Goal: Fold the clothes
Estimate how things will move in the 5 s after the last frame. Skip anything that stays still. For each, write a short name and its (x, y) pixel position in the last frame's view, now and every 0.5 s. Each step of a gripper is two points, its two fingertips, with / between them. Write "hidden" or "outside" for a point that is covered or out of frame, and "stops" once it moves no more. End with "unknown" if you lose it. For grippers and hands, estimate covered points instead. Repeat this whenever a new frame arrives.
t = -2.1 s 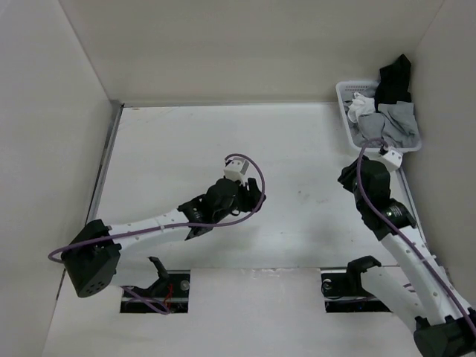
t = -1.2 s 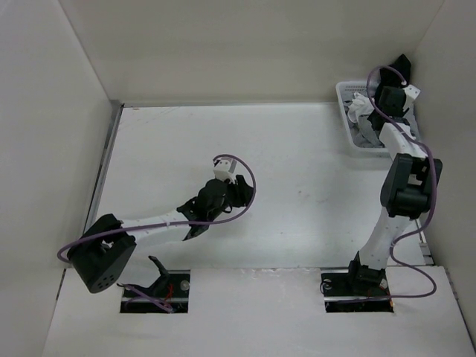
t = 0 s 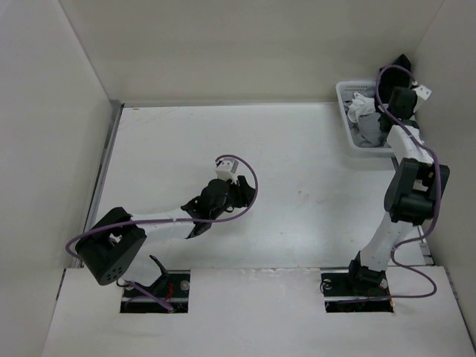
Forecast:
grey tank top: (387, 127) (301, 150) (248, 167) (246, 175) (255, 176) (256, 176) (261, 173) (269, 170) (264, 165) (250, 160) (252, 177)
robot's left gripper: (246, 189)/(256, 190) (221, 168)/(232, 167) (190, 188)/(201, 183) (196, 203)/(203, 200) (238, 225)/(244, 224) (208, 189)/(216, 184) (213, 188)/(222, 183) (219, 181)/(229, 176) (236, 168)/(237, 167) (208, 123)/(212, 120) (195, 167)/(199, 163)
robot's right gripper: (392, 119)/(392, 119) (326, 66)/(326, 66) (270, 219)/(276, 217) (275, 199)/(284, 201) (280, 158)/(280, 158) (270, 205)/(270, 205) (257, 230)/(258, 230) (306, 185)/(306, 185) (309, 198)/(309, 198) (317, 175)/(317, 175) (299, 204)/(299, 204)

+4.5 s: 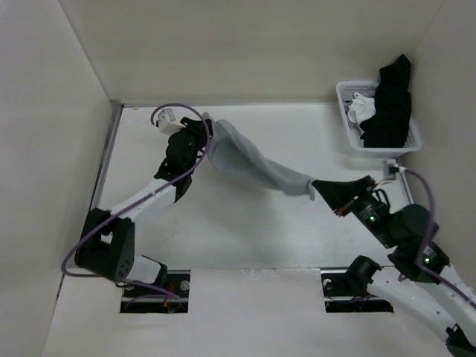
grey tank top: (250, 160) (252, 178) (254, 191) (254, 191) (249, 194) (244, 198) (239, 201) (243, 195) (245, 193) (246, 187) (248, 179)
robot's left gripper: (204, 125)/(209, 121) (198, 167)/(202, 164) (213, 187)/(222, 185) (216, 186)/(225, 184) (220, 186)/(224, 186) (211, 183)/(214, 182) (189, 195)/(201, 191) (218, 184)/(220, 183) (196, 175)/(208, 171) (201, 170)/(204, 169) (206, 136)/(208, 135)
robot's right gripper: (313, 179)/(313, 179) (299, 204)/(299, 204) (301, 206)/(301, 206) (299, 204)/(299, 204) (297, 203)/(297, 203) (299, 201)/(299, 201) (295, 215)/(295, 215) (295, 211)/(295, 211) (284, 168)/(295, 172) (278, 168)/(278, 168) (289, 148)/(289, 148)

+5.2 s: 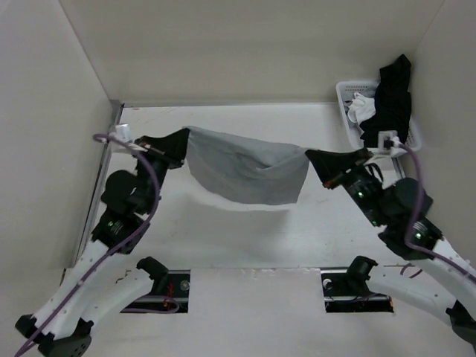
grey tank top: (247, 166) (247, 176) (248, 181) (248, 174) (248, 174) (248, 174) (247, 174) (245, 174) (245, 174) (245, 174) (252, 177)
robot's left gripper: (186, 129)/(188, 128) (192, 124)/(195, 123) (203, 130)/(211, 126) (190, 209)/(194, 207) (191, 221)/(197, 218) (196, 219)/(199, 217) (192, 207)/(194, 206) (190, 205)/(191, 204) (193, 205)/(195, 204) (193, 205)/(195, 204) (190, 175)/(192, 174)
robot's right gripper: (307, 148)/(307, 148) (307, 129)/(307, 129) (289, 123)/(295, 126) (282, 197)/(282, 197) (286, 200)/(286, 200) (285, 201)/(290, 202) (298, 206)/(305, 209) (300, 214)/(305, 215) (294, 214)/(300, 216) (295, 216)/(296, 216) (300, 189)/(300, 189)

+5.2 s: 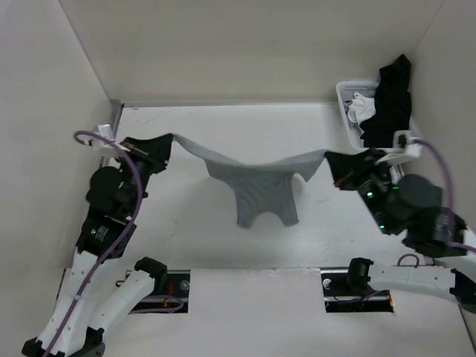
grey tank top: (255, 178) (247, 150) (249, 115) (250, 136) (245, 169) (237, 187) (241, 169) stops
robot's left gripper: (170, 134)/(171, 133) (151, 71)/(152, 69) (170, 47)/(172, 46) (158, 65)/(160, 63) (174, 192)/(175, 191) (186, 171)/(187, 170) (189, 129)/(196, 122) (181, 187)/(187, 181) (186, 195)/(189, 192) stops
robot's right gripper: (327, 149)/(327, 149) (350, 71)/(350, 71) (311, 35)/(311, 35) (329, 72)/(329, 72) (288, 228)/(288, 228) (298, 193)/(298, 193) (285, 131)/(293, 134) (286, 192)/(288, 192) (289, 202)/(296, 205) (286, 203)/(289, 205) (286, 204)/(290, 206)

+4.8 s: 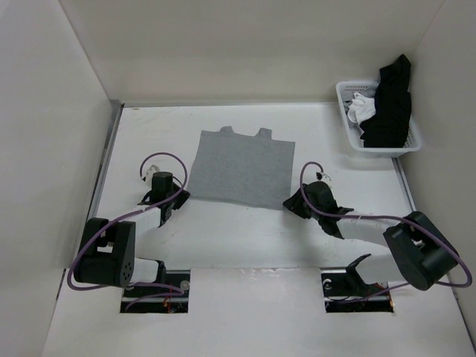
grey tank top: (241, 169) (241, 169) (239, 179) (235, 202) (238, 194) (240, 190) (239, 196) (239, 197) (241, 196) (255, 194) (260, 193)
robot's left gripper: (186, 194)/(188, 193) (186, 193)/(188, 191) (186, 184)/(187, 183) (153, 144)/(154, 143) (184, 159)/(185, 158) (188, 157)/(189, 156) (183, 194)/(185, 192) (186, 203)/(190, 199) (209, 191)/(214, 189) (217, 191)/(222, 188) (200, 187)/(206, 183)
robot's right gripper: (285, 203)/(289, 205) (286, 206)/(289, 207) (289, 199)/(289, 199) (325, 172)/(325, 172) (296, 164)/(296, 164) (296, 158)/(296, 158) (294, 203)/(295, 203) (290, 202)/(295, 205) (292, 193)/(292, 193) (277, 167)/(277, 167) (232, 198)/(238, 196)

